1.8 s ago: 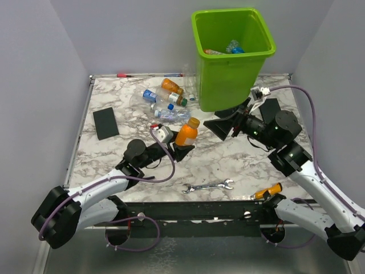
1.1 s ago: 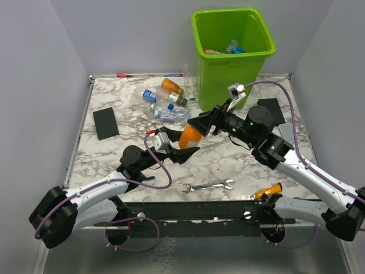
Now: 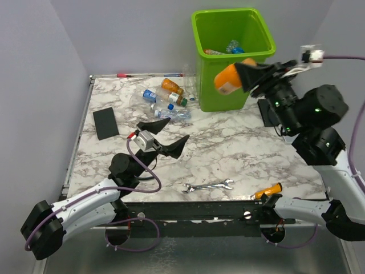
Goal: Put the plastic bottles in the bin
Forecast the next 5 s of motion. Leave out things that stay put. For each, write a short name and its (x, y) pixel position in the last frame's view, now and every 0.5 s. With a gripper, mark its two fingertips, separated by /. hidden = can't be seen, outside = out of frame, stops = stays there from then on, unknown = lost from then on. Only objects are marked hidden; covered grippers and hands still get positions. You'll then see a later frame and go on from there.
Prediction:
orange juice bottle: (234, 77) (249, 41) (251, 32) hidden hidden hidden hidden hidden hidden hidden hidden
robot's left gripper: (171, 118)/(188, 134) (153, 116)/(174, 122) (150, 117)/(172, 121) (152, 118)/(173, 122) (152, 119)/(174, 122) (154, 113)/(175, 115) (149, 114)/(164, 104) (158, 126)/(167, 112) (159, 118)/(164, 106) (160, 117)/(163, 111) (160, 113)/(165, 108)
robot's right gripper: (235, 63)/(243, 62) (258, 17)/(268, 21) (258, 15)/(266, 19) (243, 10)/(263, 19) (222, 55)/(242, 53) (220, 132)/(234, 132) (218, 145)/(231, 147) (219, 147)/(232, 149) (221, 147)/(235, 148) (223, 146)/(237, 147) (221, 142)/(235, 141)

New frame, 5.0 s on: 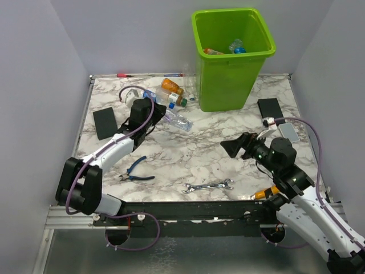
clear water bottle with white cap: (176, 119) (197, 148) (198, 148) (204, 139) (207, 132) (206, 132) (214, 118) (234, 84) (255, 49) hidden hidden
robot's left gripper: (160, 113)/(165, 108) (196, 129)/(200, 134) (196, 130)/(200, 135) (190, 125)/(199, 136) (202, 139)/(206, 150) (204, 143)/(205, 147) (204, 142)/(205, 146) (203, 139)/(206, 148) (181, 123)/(194, 133) (154, 120)/(173, 121) (152, 120)/(171, 121)
robot's right gripper: (221, 142)/(235, 141) (202, 145)/(212, 141) (191, 145)/(197, 143) (200, 135)/(202, 134) (202, 126)/(204, 124) (198, 128)/(206, 123) (207, 110)/(216, 106) (210, 112)/(214, 111) (267, 50)/(274, 50) (265, 1)/(273, 3) (257, 15)/(269, 18)

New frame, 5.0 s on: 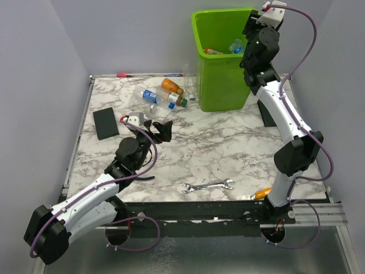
clear water bottle with white cap: hidden (257, 51) (257, 51) (257, 51) (257, 51) (254, 51) (250, 48) (238, 40) (216, 40) (207, 46) (206, 56)
robot's right gripper: (256, 15)/(269, 19) (252, 9)/(270, 14) (266, 22)/(283, 29) (274, 24)/(286, 32) (267, 27)/(277, 35) (261, 34)/(271, 40) (262, 38)/(267, 41) (251, 21)/(256, 23) (220, 25)/(225, 25) (215, 18)/(232, 17) (213, 87)/(223, 81)

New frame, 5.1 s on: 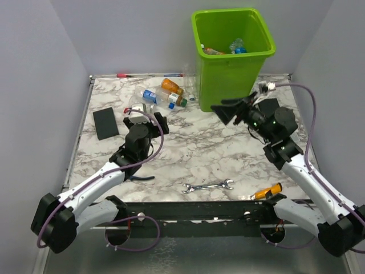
clear plastic jar with silver lid: (142, 104) (142, 104) (142, 104) (137, 104) (132, 106) (159, 123) (169, 130) (168, 129) (168, 129) (172, 130) (188, 140)
robot's left gripper: (145, 120)/(165, 117) (137, 113)/(150, 101) (135, 116)/(143, 100) (136, 116)/(143, 101) (134, 118)/(140, 107) (171, 134)/(178, 125) (172, 138)/(176, 128) (172, 139)/(175, 129) (173, 138)/(176, 128) (169, 139)/(176, 128) (158, 115)/(179, 128)
robot's right gripper: (211, 107)/(220, 102) (214, 149)/(222, 147) (216, 150)/(224, 148) (216, 148)/(225, 146) (217, 147)/(226, 145) (200, 156)/(209, 152) (182, 155)/(194, 152) (174, 143)/(186, 140) (171, 142)/(179, 140) (176, 144)/(183, 142) (202, 152)/(211, 148)

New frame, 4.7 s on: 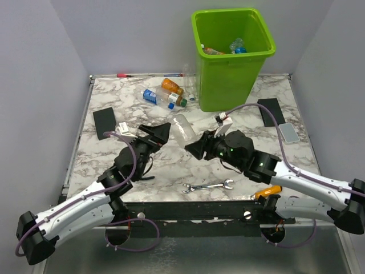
clear plastic jar with silver lid: (184, 131) (191, 146) (197, 158) (196, 156) (195, 155) (192, 141) (189, 128) (191, 132) (193, 136) (193, 139) (192, 140)
robot's left gripper: (158, 132)/(169, 123) (170, 122)/(183, 145) (189, 143)/(186, 167) (191, 146)/(187, 168) (192, 145)/(190, 161) (196, 142)/(201, 159) (193, 127)/(202, 140) (200, 138)/(205, 152) (199, 139)/(204, 152) stops
robot's right gripper: (187, 146)/(195, 143) (209, 162)/(217, 158) (205, 169)/(213, 162) (199, 166)/(206, 159) (200, 166)/(210, 155) (217, 133)/(232, 118) (208, 121)/(225, 112) (187, 123)/(203, 113) (187, 130)/(199, 123) (186, 132)/(197, 125) (186, 131)/(200, 123)

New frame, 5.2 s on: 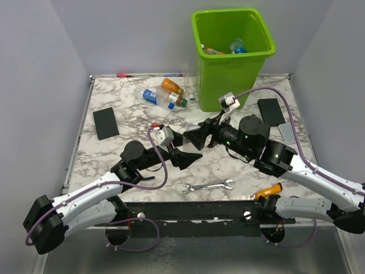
clear plastic jar with silver lid: (192, 140) (196, 130) (219, 79) (244, 26) (241, 35) (230, 40) (219, 45) stops
clear bottle with blue label and blue cap: (154, 98) (154, 98) (154, 98) (154, 98) (154, 98) (154, 98) (154, 98) (154, 98) (154, 98) (153, 99) (147, 106)
robot's left gripper: (196, 140)/(202, 154) (195, 139)/(203, 156) (168, 121)/(186, 134) (150, 118)/(172, 123) (151, 119)/(173, 124) (152, 120)/(173, 125) (146, 118)/(168, 118) (138, 110)/(150, 97) (146, 106)/(155, 91) (148, 108)/(157, 95) (148, 109)/(152, 104)
robot's right gripper: (185, 131)/(198, 124) (186, 133)/(197, 126) (221, 51)/(241, 48) (243, 7)/(259, 12) (245, 7)/(262, 14) outside/(260, 6) (231, 76)/(244, 71) (225, 137)/(233, 134) (225, 146)/(234, 144) (229, 147)/(240, 146) (229, 147)/(240, 146)

